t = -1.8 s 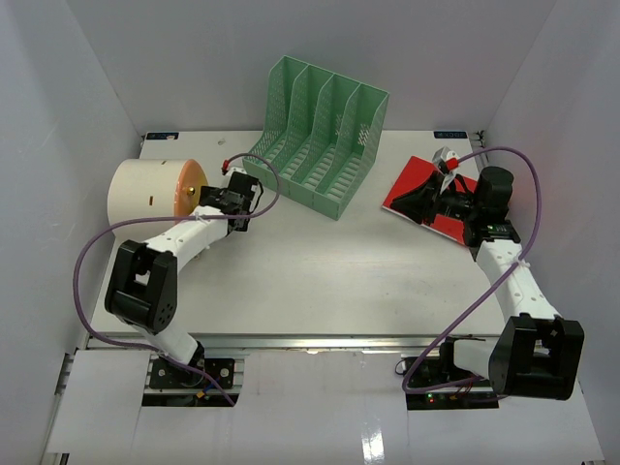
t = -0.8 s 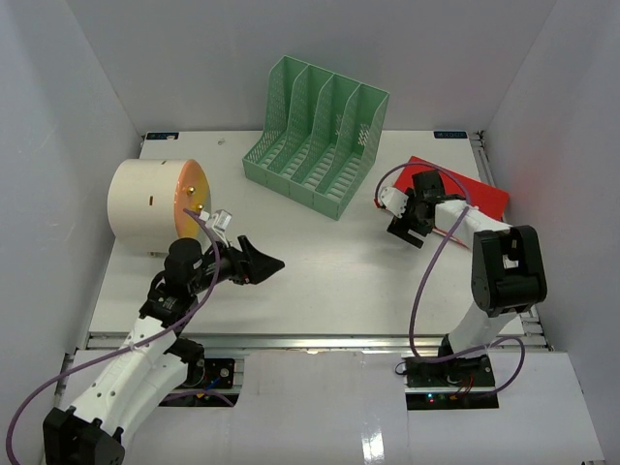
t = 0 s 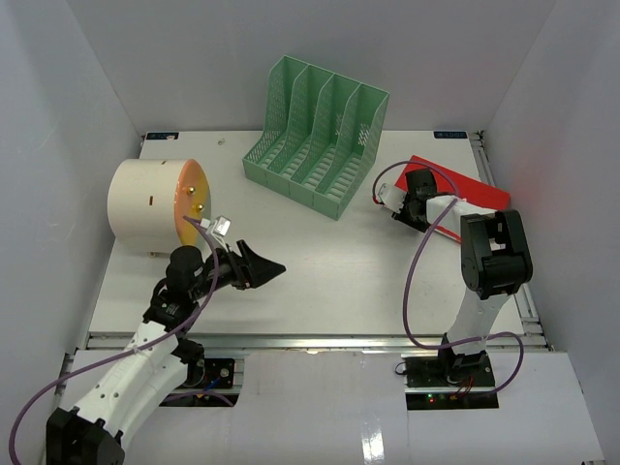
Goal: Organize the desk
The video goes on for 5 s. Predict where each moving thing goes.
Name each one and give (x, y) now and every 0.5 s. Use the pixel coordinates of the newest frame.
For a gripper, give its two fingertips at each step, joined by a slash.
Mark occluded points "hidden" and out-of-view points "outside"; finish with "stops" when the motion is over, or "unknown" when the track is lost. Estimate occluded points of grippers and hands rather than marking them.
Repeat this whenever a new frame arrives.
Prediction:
red folder: (446, 200) (443, 204) (432, 225) (414, 242) (405, 244) (390, 244) (359, 227) (328, 215) (316, 222) (315, 230) (314, 225)
robot's left gripper: (270, 268)/(284, 267) (281, 266)/(292, 258) (316, 260)/(328, 249) (349, 258)/(361, 246) (364, 252)/(364, 252) (358, 258)/(358, 258) (321, 240)/(321, 240) (292, 236)/(292, 236) (277, 244)/(277, 244) (277, 251)/(277, 251) (273, 250)/(273, 250)
robot's right gripper: (421, 226)/(425, 217) (420, 230)/(423, 226) (409, 252)/(410, 249) (396, 268)/(396, 265) (388, 276)/(389, 269) (386, 272)/(392, 239) (382, 226)/(388, 193) (352, 217)/(351, 183) (343, 210)/(344, 173) (332, 214)/(330, 180) (337, 209)/(337, 174)

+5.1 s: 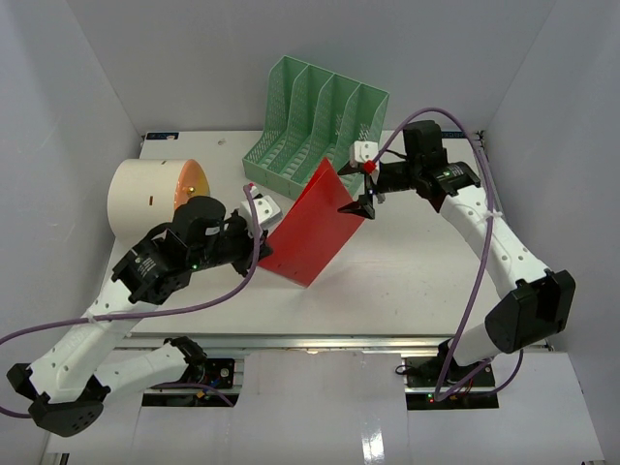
red folder: (314, 224) (318, 227) (323, 229) (324, 231) (328, 227) (339, 221) (336, 229) (328, 226) (317, 216) (306, 148) (322, 131)
robot's left gripper: (273, 250)/(273, 250) (274, 251)/(274, 251) (279, 249)/(279, 249) (272, 230)/(288, 254) (249, 210)/(276, 241) (268, 229)/(292, 255) (299, 227)/(309, 244) (314, 245)/(315, 249) (297, 233)/(300, 236) (291, 169)/(295, 171) (305, 132)/(309, 134)
robot's right gripper: (337, 209)/(338, 174) (342, 211)/(340, 175) (335, 226)/(330, 209) (335, 221)/(335, 220) (345, 219)/(345, 219) (361, 206)/(361, 206) (363, 214)/(363, 214) (362, 220)/(362, 219) (364, 216)/(366, 179) (394, 205)/(414, 184) (400, 211)/(420, 190)

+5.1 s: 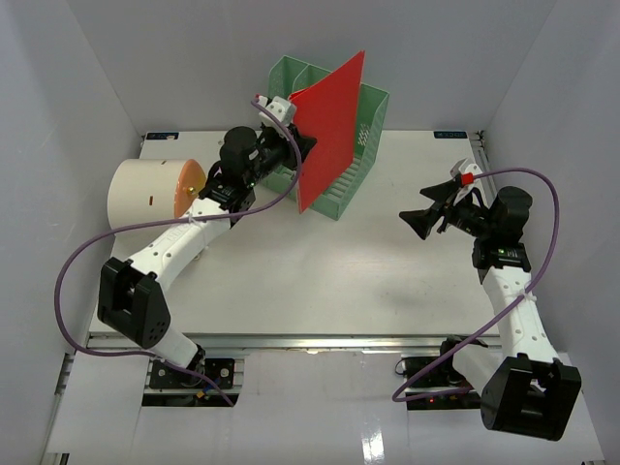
red folder: (326, 131) (340, 122) (346, 122) (347, 123) (350, 120) (352, 126) (349, 141) stops
robot's left gripper: (312, 136)/(315, 138) (325, 127)/(328, 128) (333, 128)/(336, 130) (334, 128)/(337, 129) (337, 125)/(339, 127) (338, 131)/(341, 133) (329, 150)/(342, 159) (318, 131)/(342, 147) (264, 187)/(290, 206) (247, 241)/(270, 260) (245, 243)/(269, 262)
robot's right gripper: (400, 212)/(420, 191) (401, 210)/(421, 189) (402, 209)/(422, 188) (402, 209)/(422, 188) (402, 210)/(422, 188) (402, 211)/(422, 191) (404, 211)/(424, 190) (409, 212)/(428, 193) (426, 208)/(449, 197) (429, 231)/(458, 225) (436, 229)/(466, 226)

